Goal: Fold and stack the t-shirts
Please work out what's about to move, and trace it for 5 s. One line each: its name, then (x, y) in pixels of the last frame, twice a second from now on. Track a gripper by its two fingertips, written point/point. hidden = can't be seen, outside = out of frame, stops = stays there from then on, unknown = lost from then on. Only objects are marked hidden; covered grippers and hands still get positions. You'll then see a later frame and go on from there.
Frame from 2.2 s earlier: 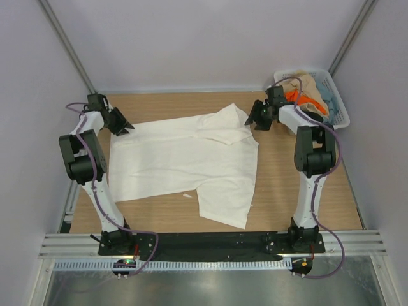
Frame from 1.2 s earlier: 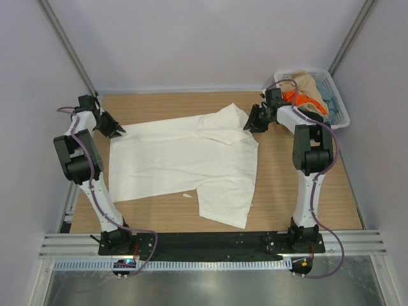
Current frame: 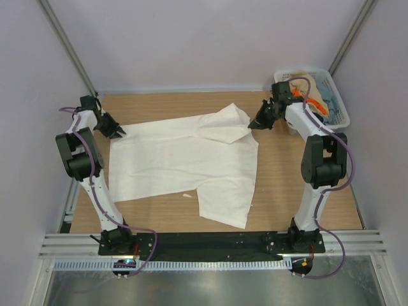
robot's right gripper: (250, 127)/(250, 127) (249, 133)/(249, 133) (245, 140)/(245, 140) (239, 145)/(239, 145) (238, 153)/(238, 153) (245, 140)/(251, 148) (244, 111)/(252, 115) (242, 109)/(248, 112) (243, 110)/(244, 111) (247, 108)/(247, 108) (252, 107)/(260, 110)

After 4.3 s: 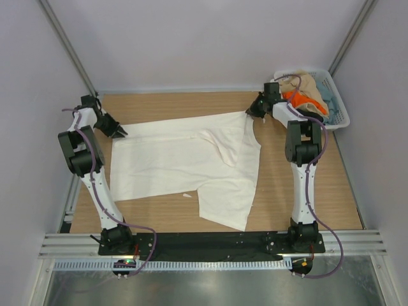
robot's left gripper: (125, 136)/(127, 134) (119, 136)/(124, 132) (119, 140)/(122, 137) (134, 138)/(138, 135) (163, 137)/(166, 136) (172, 137)/(175, 136) (173, 135)/(176, 134) (173, 135)/(176, 133) (185, 145)/(190, 142) (201, 142)/(208, 140) (214, 140)/(223, 141)
robot's right gripper: (248, 111)/(248, 111) (251, 103)/(257, 107) (232, 128)/(238, 130) (234, 156)/(241, 158) (232, 158)/(236, 160) (232, 160)/(236, 162) (232, 162)/(236, 163) (235, 159)/(235, 159) (236, 127)/(236, 127) (237, 109)/(237, 109) (236, 103)/(236, 103)

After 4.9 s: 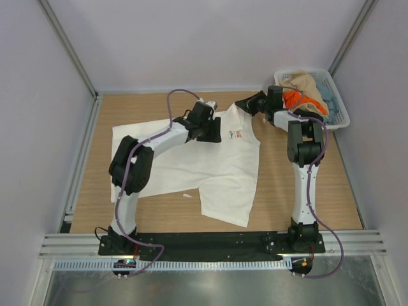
robot's left gripper: (212, 140)/(221, 140) (221, 135)/(228, 136) (225, 133)/(230, 135) (228, 132)/(231, 133) (228, 133)/(230, 133) (228, 134)/(228, 134) (226, 132)/(226, 132) (221, 131)/(221, 131) (216, 147)/(216, 147) (217, 156)/(217, 156) (214, 160)/(214, 160)
robot's right gripper: (236, 103)/(236, 103) (236, 107)/(236, 107) (237, 113)/(237, 113) (239, 111)/(239, 111) (240, 110)/(240, 110) (241, 110)/(241, 110) (241, 113)/(241, 113) (244, 122)/(244, 122) (245, 139)/(245, 139) (248, 143)/(248, 143) (246, 154)/(246, 154)

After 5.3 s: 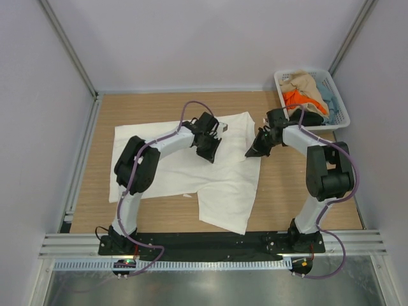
white t-shirt: (191, 166) (190, 167) (190, 167) (190, 167) (190, 167) (190, 166) (191, 156) (191, 151) stops
robot's left gripper: (214, 162)/(214, 162) (212, 162)/(212, 162) (208, 166)/(209, 167) (188, 140)/(192, 140) (151, 128)/(153, 127) (140, 128)/(141, 126) (136, 125)/(137, 124) (135, 118)/(139, 112) (111, 143)/(118, 137) (113, 178)/(118, 171) (111, 184)/(117, 174)
robot's right gripper: (246, 155)/(246, 155) (245, 161)/(245, 161) (246, 166)/(247, 167) (241, 128)/(248, 131) (239, 116)/(246, 119) (242, 114)/(248, 116) (243, 108)/(243, 108) (243, 99)/(250, 102) (237, 108)/(248, 111) (228, 162)/(239, 163) (231, 168)/(242, 169)

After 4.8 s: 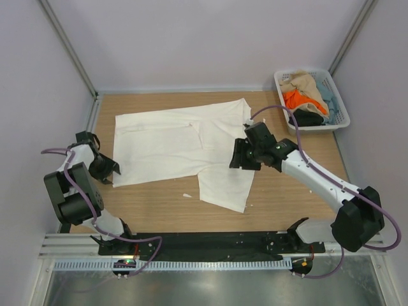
white t-shirt: (191, 149) (191, 149) (191, 149) (191, 149) (191, 149) (191, 153) (189, 154) (186, 142) (184, 138) (184, 134) (184, 134)
robot's left gripper: (113, 182)/(119, 174) (111, 186)/(117, 178) (114, 188)/(117, 183) (116, 184)/(116, 184) (116, 184)/(116, 184) (115, 189)/(115, 189) (107, 185)/(107, 185) (105, 173)/(105, 173) (111, 150)/(111, 150) (112, 142)/(112, 142) (112, 139)/(112, 139)
robot's right gripper: (230, 166)/(241, 167) (233, 172)/(244, 173) (236, 184)/(247, 186) (244, 206)/(249, 208) (240, 209)/(241, 210) (248, 211)/(248, 211) (254, 193)/(254, 193) (253, 141)/(253, 141) (245, 115)/(245, 115) (241, 104)/(241, 104) (242, 103)/(242, 103)

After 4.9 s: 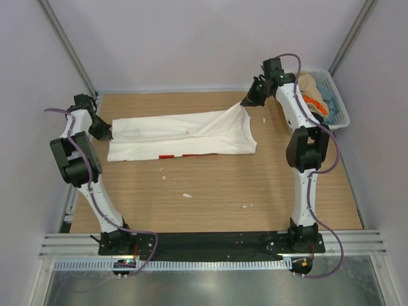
robot's left gripper: (112, 139)/(112, 139) (112, 139)/(112, 139) (110, 141)/(113, 137) (104, 126)/(110, 120) (146, 140)/(149, 137) (146, 142)/(149, 140) (143, 150)/(146, 148) (140, 154)/(145, 150) (180, 146)/(184, 144) (184, 155)/(189, 153) (202, 146)/(209, 145)
robot's right gripper: (242, 104)/(242, 104) (241, 103)/(241, 103) (239, 103)/(239, 103) (243, 106)/(249, 111) (247, 133)/(255, 136) (247, 145)/(252, 147) (253, 153)/(253, 153) (256, 142)/(264, 144) (239, 110)/(245, 114) (234, 107)/(238, 109) (237, 109)/(237, 109)

